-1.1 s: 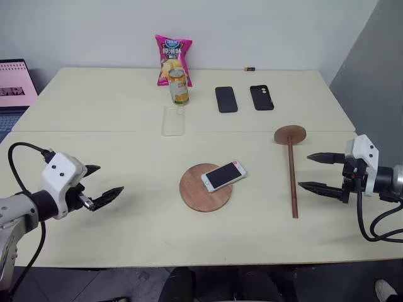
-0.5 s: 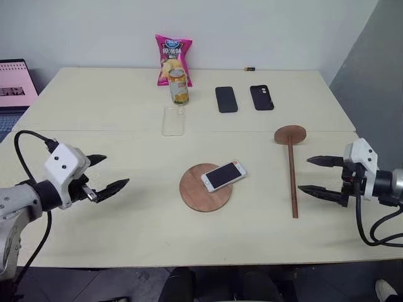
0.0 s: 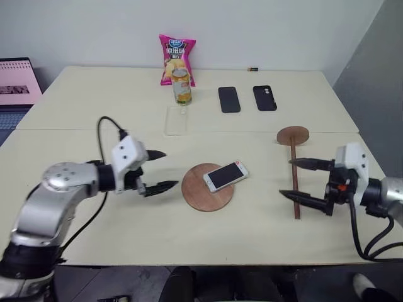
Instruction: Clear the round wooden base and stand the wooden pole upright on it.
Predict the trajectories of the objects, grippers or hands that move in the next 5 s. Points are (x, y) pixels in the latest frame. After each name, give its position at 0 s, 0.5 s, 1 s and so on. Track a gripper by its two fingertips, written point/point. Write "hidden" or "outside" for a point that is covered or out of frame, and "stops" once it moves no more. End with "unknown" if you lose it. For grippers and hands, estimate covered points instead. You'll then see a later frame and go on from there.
white smartphone: (224, 176) (224, 176) (224, 176) (225, 176) (205, 165) (136, 154) (75, 166) (69, 169) hidden (68, 171) (68, 171)
left gripper: (167, 155)/(179, 181) (206, 163)/(215, 187) (219, 170)/(228, 187) (221, 171)/(230, 186) (202, 160)/(211, 174) (131, 151)/(146, 160) (64, 168)/(87, 167) (54, 173)/(81, 170) (123, 138)/(145, 162) (198, 160)/(201, 194) (207, 160)/(210, 195)
right gripper: (288, 162)/(279, 191) (283, 177)/(271, 206) (283, 182)/(271, 211) (281, 179)/(269, 209) (275, 173)/(265, 205) (252, 162)/(246, 196) (226, 155)/(222, 191) (218, 158)/(216, 194) (270, 137)/(256, 161) (288, 139)/(277, 160) (285, 143)/(280, 155)

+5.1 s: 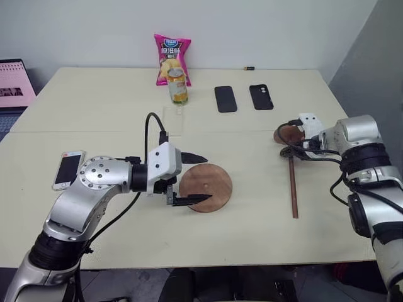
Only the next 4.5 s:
wooden pole with round top: (292, 160) (278, 141) (252, 109) (212, 110) (195, 128) (193, 133) (193, 134) (197, 137) stops
left gripper: (208, 160)/(212, 196) (197, 163)/(203, 196) (174, 174)/(183, 205) (159, 182)/(169, 213) (159, 182)/(169, 212) (160, 181)/(170, 212) (163, 179)/(173, 210) (164, 177)/(174, 207) (160, 172)/(172, 202) (155, 167)/(168, 195)
right gripper: (285, 144)/(280, 154) (271, 128)/(266, 135) (243, 101)/(237, 107) (203, 110)/(198, 116) (190, 134)/(184, 139) (191, 141)/(186, 147) (190, 141)/(185, 147) (192, 140)/(187, 146) (204, 145)/(197, 160) (217, 151)/(208, 177)

